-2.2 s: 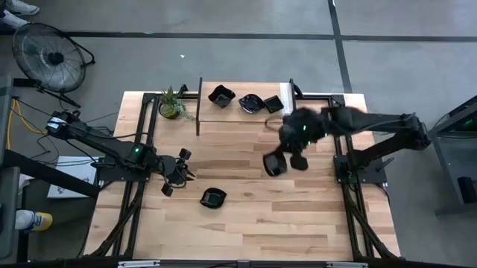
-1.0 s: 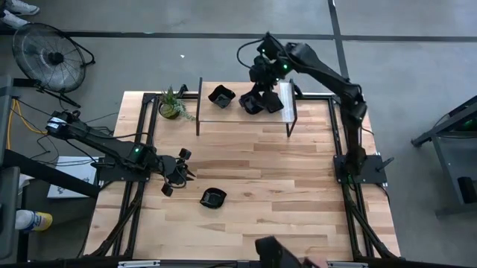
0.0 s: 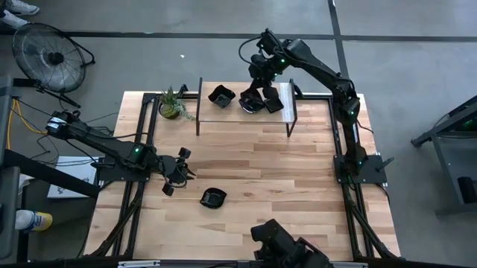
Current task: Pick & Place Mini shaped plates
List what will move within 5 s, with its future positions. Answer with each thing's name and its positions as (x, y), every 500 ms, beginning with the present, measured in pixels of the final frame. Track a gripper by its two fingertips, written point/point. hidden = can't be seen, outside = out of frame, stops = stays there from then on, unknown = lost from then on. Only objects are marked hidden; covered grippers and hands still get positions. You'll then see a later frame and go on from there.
robot's left gripper: (195, 175)/(194, 178) (195, 175)/(194, 178) (195, 175)/(194, 178) (195, 176)/(194, 179) (198, 179)/(197, 182) (198, 177)/(198, 180) (199, 175)/(198, 178) (198, 178)/(198, 180) (201, 183)/(200, 186) stops
robot's right gripper: (250, 90)/(250, 90) (250, 93)/(250, 93) (252, 92)/(251, 90) (251, 97)/(250, 93) (248, 131)/(247, 129) (247, 170)/(247, 170) (236, 189)/(235, 188) (230, 201)/(224, 197) (228, 202)/(223, 199) (227, 199)/(223, 196) (226, 198)/(222, 195)

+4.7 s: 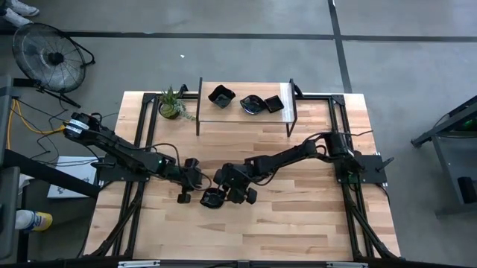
black leaf-shaped mini plate: (213, 198) (213, 196) (215, 191) (219, 181) (228, 153) (242, 114) (247, 105) (250, 103) stops
robot's left gripper: (202, 185)/(201, 187) (202, 185)/(201, 187) (202, 185)/(201, 187) (203, 182)/(202, 185) (199, 173)/(198, 176) (197, 166)/(196, 169) (191, 166)/(191, 169) (188, 162)/(187, 165) stops
robot's right gripper: (227, 198)/(222, 195) (226, 197)/(222, 195) (224, 196)/(224, 196) (229, 186)/(229, 186) (240, 162)/(240, 162) (252, 120)/(252, 120) (259, 108)/(259, 108) (261, 107)/(261, 107) (262, 109)/(262, 109) (263, 112)/(263, 112) (263, 108)/(262, 107)

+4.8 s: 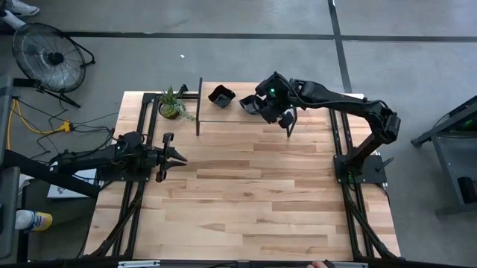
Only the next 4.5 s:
robot's left gripper: (187, 162)/(186, 164) (187, 162)/(186, 164) (186, 163)/(186, 166) (187, 163)/(186, 166) (189, 154)/(189, 157) (187, 135)/(188, 137) (183, 134)/(183, 137) (184, 145)/(184, 148) (184, 151)/(183, 154) (187, 153)/(187, 156)
robot's right gripper: (262, 109)/(262, 108) (264, 107)/(263, 105) (264, 106)/(260, 98) (265, 119)/(265, 113) (252, 145)/(251, 145) (282, 138)/(282, 138) (289, 139)/(289, 139) (297, 138)/(297, 138) stops

